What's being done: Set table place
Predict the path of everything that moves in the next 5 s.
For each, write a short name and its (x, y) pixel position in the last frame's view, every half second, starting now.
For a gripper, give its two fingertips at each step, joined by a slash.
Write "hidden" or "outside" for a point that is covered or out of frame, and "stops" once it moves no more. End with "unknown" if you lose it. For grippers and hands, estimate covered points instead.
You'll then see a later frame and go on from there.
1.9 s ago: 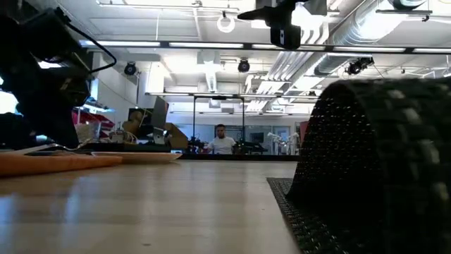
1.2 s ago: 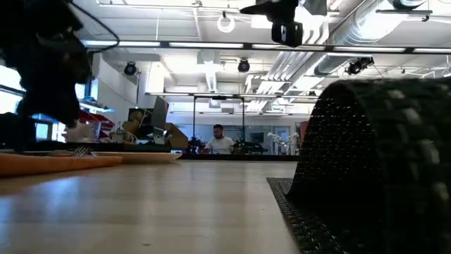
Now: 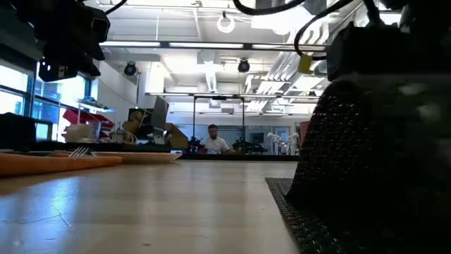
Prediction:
dark woven placemat: (375, 168) (351, 168) (330, 173) (330, 173) (330, 173) (312, 173) (291, 150) (275, 119) (225, 126) (225, 137) (225, 148)
left gripper: (100, 75)/(105, 59) (105, 75)/(110, 60) (107, 73)/(112, 58) (107, 72)/(111, 57) (107, 72)/(111, 57) (108, 73)/(112, 57) (118, 52)/(120, 34) (135, 20)/(133, 0) outside outside (137, 81)/(151, 74)
right gripper: (416, 159)/(437, 159) (354, 130)/(365, 131) (384, 140)/(388, 141) (450, 166)/(450, 166) outside outside outside outside outside outside (424, 44)/(431, 44)

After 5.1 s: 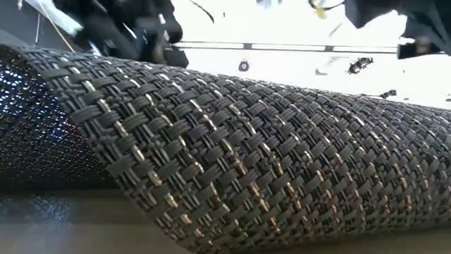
dark woven placemat: (225, 148) (243, 141) (194, 152) (179, 142) (195, 160) (225, 191) (225, 193) (225, 189) stops
metal fork: hidden (52, 153) hidden hidden hidden (34, 152) (34, 152) (34, 152) (34, 152) (34, 152) hidden
orange cloth napkin: hidden (49, 164) hidden hidden hidden (35, 162) (35, 162) (35, 162) (35, 162) (37, 160) (50, 155)
left gripper: (141, 92)/(155, 85) (144, 162)/(150, 161) (120, 168)/(125, 167) (116, 168)/(122, 167) (114, 168)/(120, 167) (115, 166)/(121, 165) (100, 169)/(108, 168) (90, 158)/(98, 157) (51, 154)/(58, 152) (15, 158)/(23, 157) (53, 153)/(60, 152)
right gripper: (447, 55)/(450, 54) outside (425, 106)/(434, 104) (381, 119)/(401, 143) (359, 139)/(385, 164) (359, 146)/(384, 158) (359, 157)/(377, 160) (354, 177)/(366, 177) (350, 171)/(358, 173) (337, 166)/(345, 169) (319, 168)/(326, 171)

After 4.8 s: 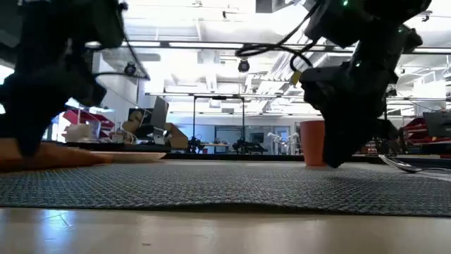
orange cloth napkin: (41, 157) (62, 152) (70, 155) (73, 166) stops
spoon with orange handle: (421, 169) (421, 169) (421, 169) (417, 167) (394, 157) (372, 147) (357, 150) (347, 161) (337, 171) stops
left gripper: (25, 157)/(32, 155) (85, 149)/(92, 147) (100, 138)/(110, 133) (108, 99)/(120, 82) (117, 89)/(128, 70) (126, 79)/(136, 58) (138, 63)/(145, 46) (151, 43)/(156, 33) (165, 23)/(166, 20) (169, 19)/(170, 17) (168, 15)/(169, 12)
right gripper: (328, 164)/(335, 168) (310, 172)/(318, 175) (337, 166)/(346, 169) (417, 151)/(428, 151) (385, 146)/(395, 146) (354, 142)/(363, 141) (356, 138)/(368, 137) (380, 134)/(399, 135) (403, 131)/(429, 132) (440, 156)/(448, 156) (448, 170)/(450, 170)

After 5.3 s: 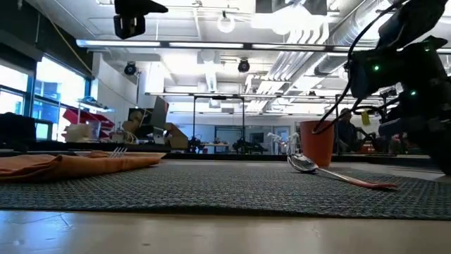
knife with orange handle: (430, 170) (433, 174) (434, 176) (434, 176) (434, 176) (432, 176) (429, 166) (407, 157) (394, 165) (390, 176) (395, 181)
left gripper: (167, 11)/(168, 9) (172, 10)/(173, 8) (173, 9)/(174, 7) (173, 3)/(174, 3) (184, 3)/(185, 2) (195, 2)/(196, 1) outside outside outside outside outside
right gripper: (448, 175)/(450, 175) (423, 171)/(443, 174) (432, 163)/(446, 165) (449, 152)/(450, 152) (437, 164)/(450, 165) (437, 175)/(450, 177) (449, 165)/(450, 166) (400, 153)/(406, 154) (369, 154)/(379, 158) (347, 146)/(362, 156) (311, 80)/(328, 101)

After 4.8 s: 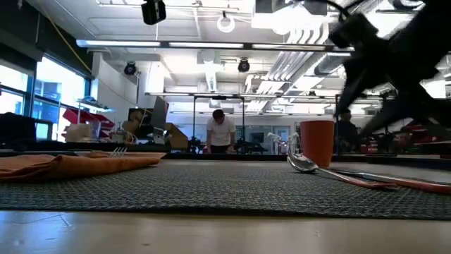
orange cup: (317, 143) (317, 143) (317, 143) (325, 140) (339, 135) stops
left gripper: outside outside outside outside outside outside (135, 47)/(149, 28) (63, 108)/(84, 104) (58, 145)/(90, 142) (71, 154)/(102, 148) (83, 155)/(106, 147)
right gripper: (335, 118)/(359, 137) (307, 90)/(320, 101) (308, 120)/(315, 120) (317, 130)/(321, 128) (328, 121)/(332, 118) (313, 106)/(321, 106) (293, 81)/(307, 84) (272, 57)/(281, 61) (277, 66)/(284, 68) (277, 67)/(283, 70) (274, 62)/(281, 68)

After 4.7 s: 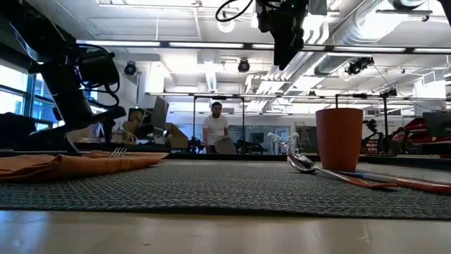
orange patterned plate: (124, 157) (128, 157) (143, 148) (179, 114) (212, 86) (219, 123) (215, 154) (213, 160) (211, 166) stops
left gripper: (80, 155)/(109, 147) (84, 155)/(105, 148) (105, 146)/(114, 138) (148, 117)/(143, 103) (176, 95)/(174, 77) (178, 125)/(187, 110) (182, 147)/(193, 134) (185, 118)/(195, 103) (188, 88)/(197, 73) (177, 75)/(184, 59) (169, 67)/(176, 51)
right gripper: (276, 66)/(283, 70) (272, 59)/(279, 67) (270, 53)/(277, 64) (269, 39)/(277, 52) (266, 15)/(276, 30) (264, 10)/(276, 25) (265, 9)/(276, 23) (266, 4)/(277, 14) (268, 0)/(278, 5) (311, 0)/(315, 2) (345, 2)/(344, 9)

